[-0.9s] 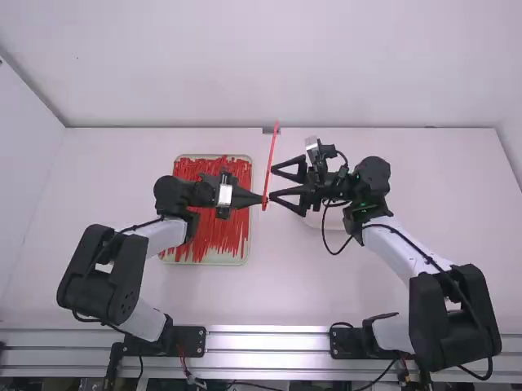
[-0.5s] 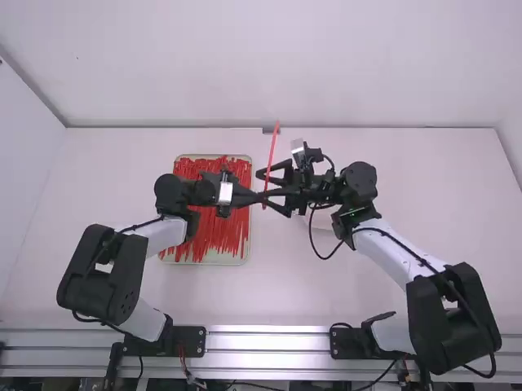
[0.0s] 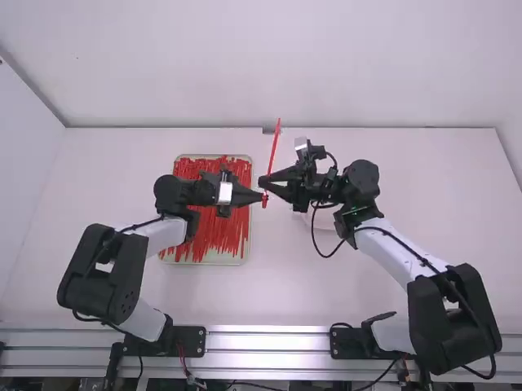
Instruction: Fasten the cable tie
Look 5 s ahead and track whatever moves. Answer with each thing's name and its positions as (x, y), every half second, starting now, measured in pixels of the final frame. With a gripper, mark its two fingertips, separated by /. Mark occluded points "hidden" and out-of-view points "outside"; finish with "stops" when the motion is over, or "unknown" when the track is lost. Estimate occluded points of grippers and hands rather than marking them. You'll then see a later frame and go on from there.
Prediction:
red looped cable tie: (271, 164) (290, 152) (318, 145) (334, 158) (333, 175) (333, 188) (332, 205) stops
robot's left gripper: (268, 197)/(268, 197) (268, 171)/(267, 213) (271, 154)/(274, 186) (264, 154)/(275, 179) (255, 157)/(268, 180) (255, 157)/(268, 180) (253, 159)/(267, 181) (237, 165)/(258, 182) (224, 176)/(250, 185) (208, 167)/(233, 175) (179, 167)/(199, 171)
robot's right gripper: (260, 180)/(260, 180) (273, 172)/(273, 172) (306, 157)/(306, 157) (323, 168)/(323, 168) (324, 184)/(324, 184) (328, 194)/(328, 194) (322, 193)/(350, 198) (330, 187)/(361, 191) (324, 194)/(356, 195) (342, 186)/(372, 190) (365, 201)/(387, 201)

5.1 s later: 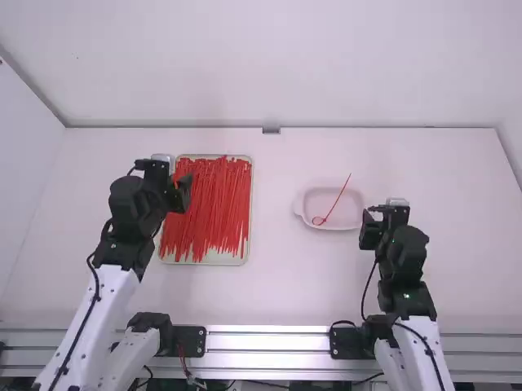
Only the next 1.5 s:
robot's left gripper: (174, 171)/(192, 174) (169, 208)/(175, 208) (175, 230)/(175, 230) (172, 226)/(172, 226)
robot's right gripper: (366, 209)/(384, 210) (366, 233)/(372, 234) (375, 225)/(375, 225) (377, 223)/(377, 223)

